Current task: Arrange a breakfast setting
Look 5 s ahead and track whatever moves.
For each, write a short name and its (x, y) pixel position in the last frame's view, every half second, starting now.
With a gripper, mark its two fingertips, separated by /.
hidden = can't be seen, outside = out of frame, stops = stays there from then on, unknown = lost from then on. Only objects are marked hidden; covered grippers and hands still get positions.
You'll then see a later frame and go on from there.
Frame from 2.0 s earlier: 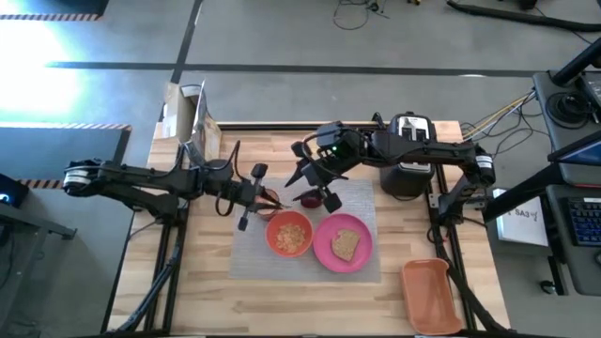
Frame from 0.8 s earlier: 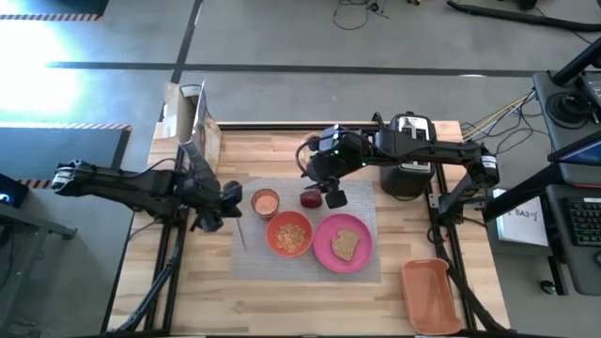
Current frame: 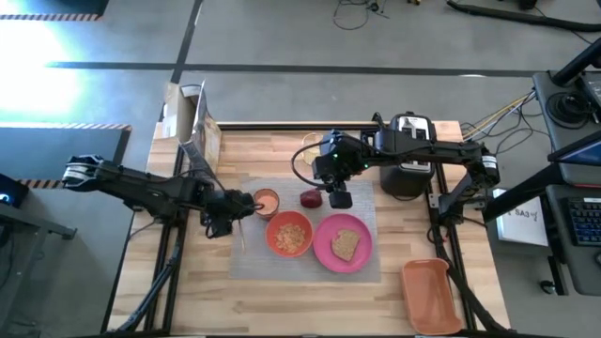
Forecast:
gold spoon: (239, 217) (244, 220) (246, 221) (249, 223) (251, 227) (253, 234) (253, 238) stops
robot's left gripper: (243, 217)/(242, 217) (247, 217)/(246, 217) (248, 218)/(247, 218) (252, 216)/(251, 216) (254, 225)/(254, 225) (256, 230)/(255, 230) (254, 238)/(254, 238) (256, 237)/(252, 239) (257, 234)/(252, 239) (259, 223)/(255, 230) (258, 218)/(256, 227)

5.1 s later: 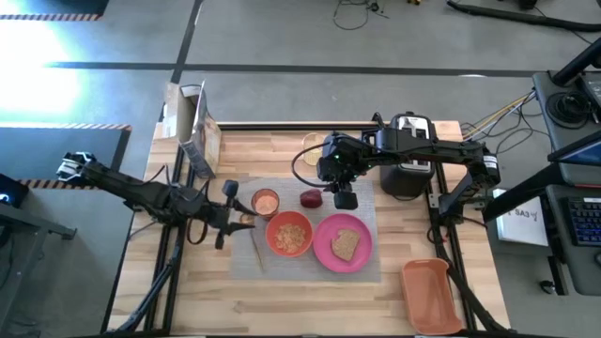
robot's left gripper: (258, 217)/(256, 226) (263, 215)/(261, 225) (247, 205)/(246, 215) (236, 204)/(235, 214) stops
robot's right gripper: (326, 191)/(325, 183) (326, 191)/(324, 183) (324, 190)/(323, 183) (324, 190)/(323, 183) (324, 190)/(323, 183) (324, 190)/(323, 183) (324, 190)/(323, 183) (324, 190)/(323, 183) (323, 190)/(322, 182) (338, 185)/(337, 176) (379, 187)/(379, 179)

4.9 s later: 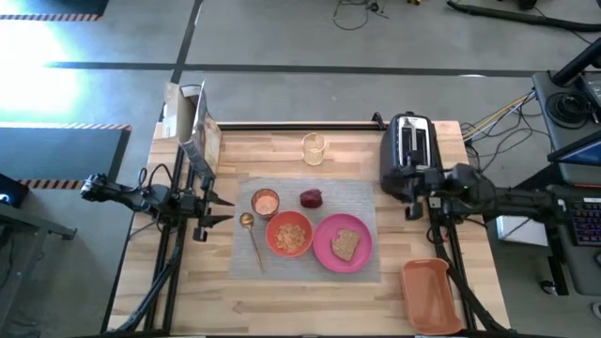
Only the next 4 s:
robot's right gripper: (375, 188)/(375, 180) (381, 182)/(382, 175) stops

